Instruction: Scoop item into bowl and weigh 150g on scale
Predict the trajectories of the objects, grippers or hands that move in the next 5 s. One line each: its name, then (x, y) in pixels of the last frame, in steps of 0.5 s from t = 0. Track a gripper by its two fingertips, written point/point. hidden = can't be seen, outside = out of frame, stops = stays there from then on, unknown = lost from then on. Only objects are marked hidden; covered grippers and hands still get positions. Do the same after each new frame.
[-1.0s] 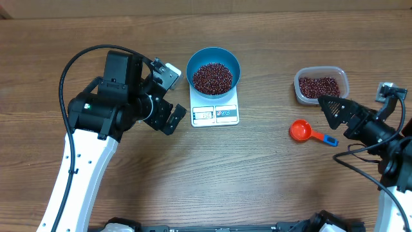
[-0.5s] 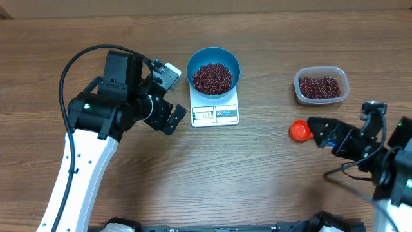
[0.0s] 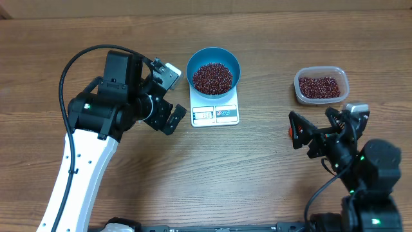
robot's left gripper: (156, 93)/(184, 113) (156, 93)/(184, 113) (156, 93)/(184, 113) (156, 93)/(184, 113) (156, 93)/(184, 113) (155, 97)/(184, 116) (137, 102)/(172, 126) (116, 132)/(153, 141) (115, 131)/(150, 135) (111, 136)/(145, 135) (110, 136)/(144, 135)
robot's right gripper: (292, 113)/(325, 109) (294, 126)/(327, 122) (295, 130)/(327, 129) (298, 129)/(330, 129) stops

